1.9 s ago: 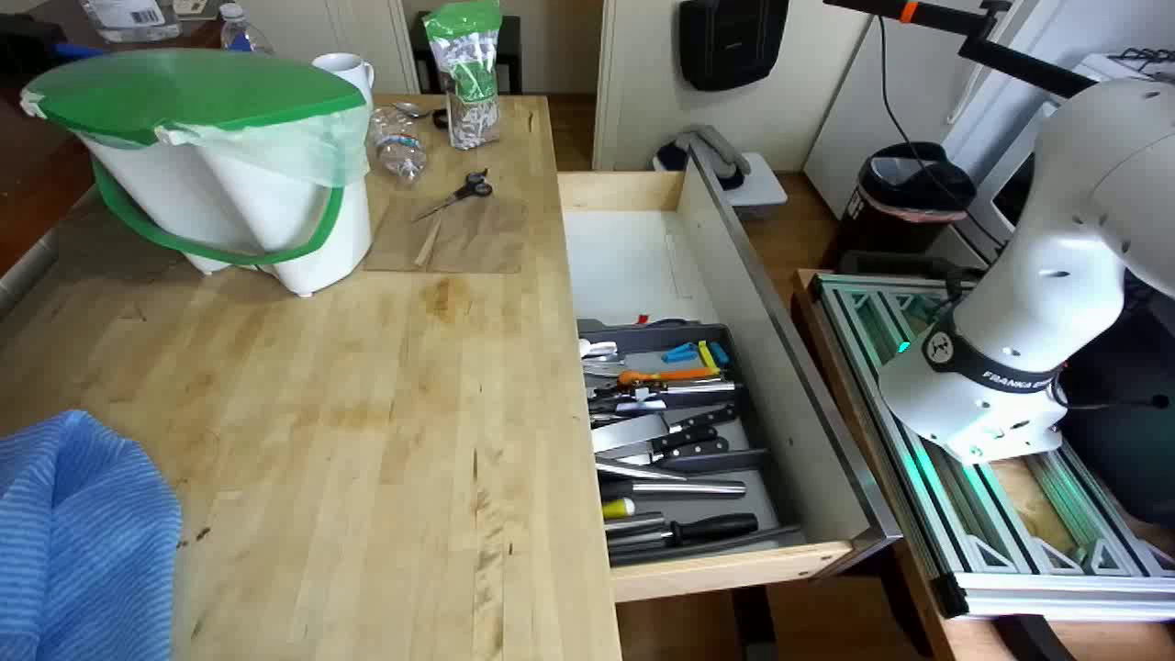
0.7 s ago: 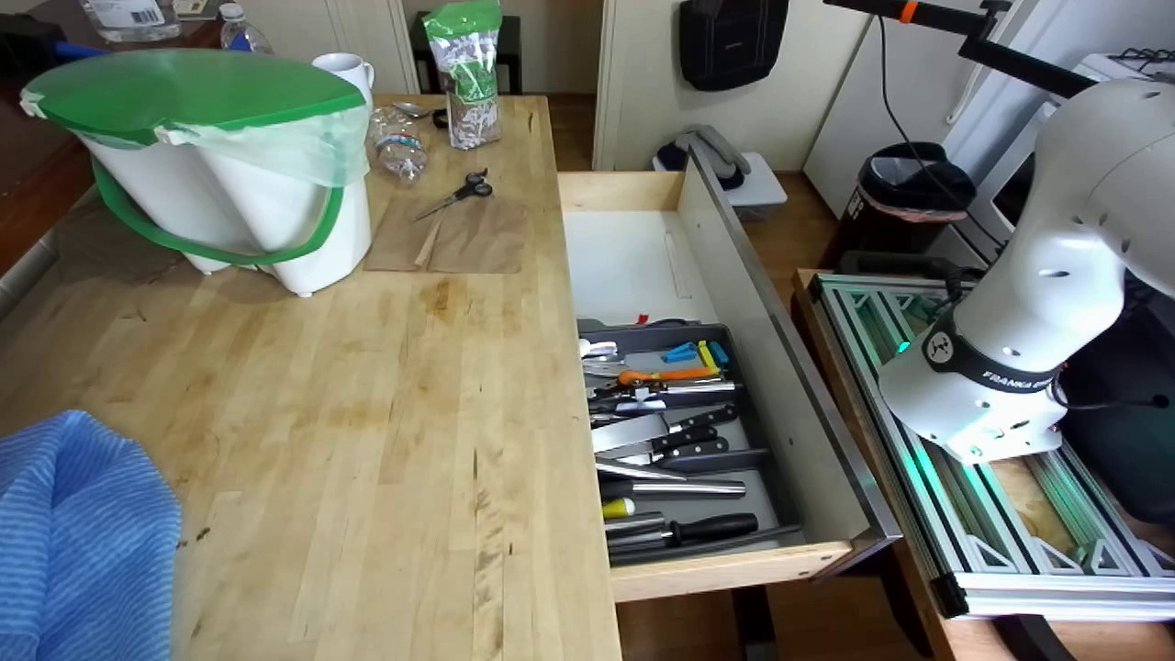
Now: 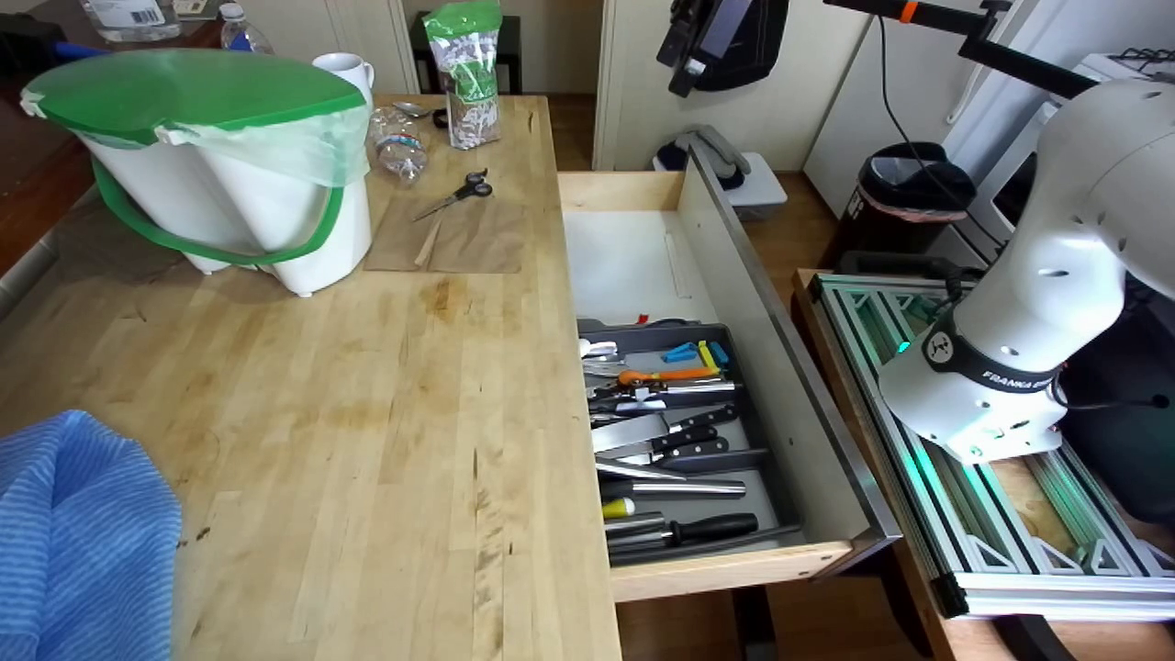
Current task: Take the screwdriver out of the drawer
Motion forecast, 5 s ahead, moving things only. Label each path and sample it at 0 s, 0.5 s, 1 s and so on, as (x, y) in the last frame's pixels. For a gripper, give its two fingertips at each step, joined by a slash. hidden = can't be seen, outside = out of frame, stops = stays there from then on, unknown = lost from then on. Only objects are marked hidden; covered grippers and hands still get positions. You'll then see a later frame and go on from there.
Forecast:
gripper: (663, 63)/(676, 92) (665, 69)/(678, 98) (665, 70)/(677, 99) (661, 84)/(675, 117) (662, 94)/(680, 127) (662, 122)/(685, 152) (661, 125)/(684, 155) (650, 146)/(669, 176) (645, 199)/(669, 226) (645, 209)/(669, 236) (632, 214)/(649, 247)

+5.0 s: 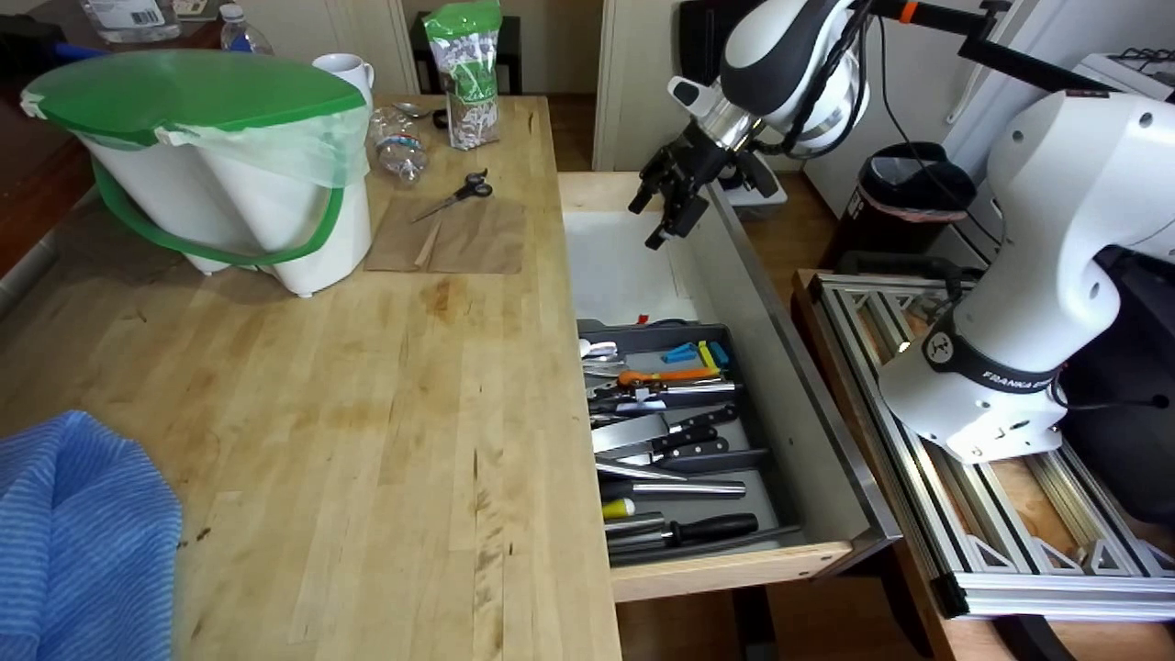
gripper: (632, 214)/(649, 247) (611, 242)/(622, 277) (570, 268)/(577, 302) (557, 284)/(562, 317) (557, 287)/(562, 319) (558, 300)/(563, 332) (558, 302)/(562, 329) (552, 310)/(557, 338) (546, 311)/(551, 339) (548, 317)/(551, 342) (544, 324)/(546, 339)

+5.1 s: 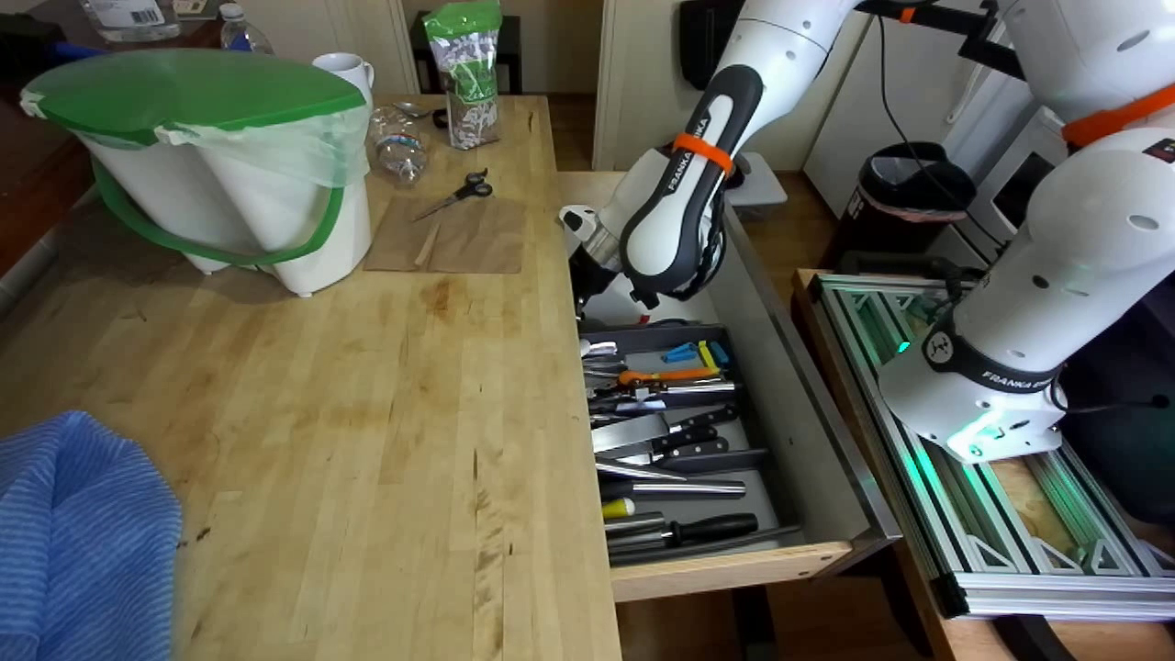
yellow and black screwdriver: hidden hidden hidden (549, 307) (580, 288) (589, 276) (607, 290) (625, 286) (629, 261) (601, 259) (531, 285)
gripper: (544, 326)/(545, 339) (545, 330)/(546, 333) (543, 325)/(543, 328) (556, 309)/(556, 312) (600, 286)/(600, 289) (610, 272)/(610, 275) (625, 295)/(625, 297) (646, 279)/(645, 280) (656, 237)/(657, 237) (628, 240)/(631, 240) (554, 267)/(557, 270)

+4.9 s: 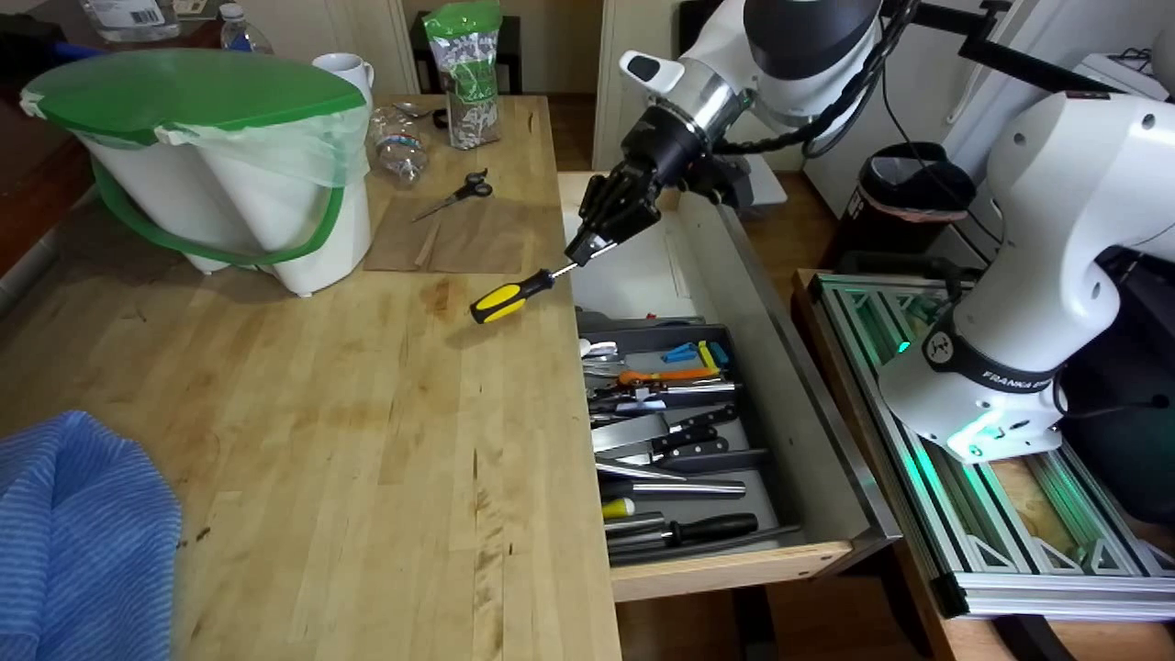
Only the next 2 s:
yellow and black screwdriver: (542, 281) (502, 296) (486, 304) (472, 298) (472, 299)
gripper: (571, 262)/(574, 264) (529, 279)/(531, 283) (516, 295)/(519, 299) (487, 282)/(500, 305) (520, 264)/(546, 316)

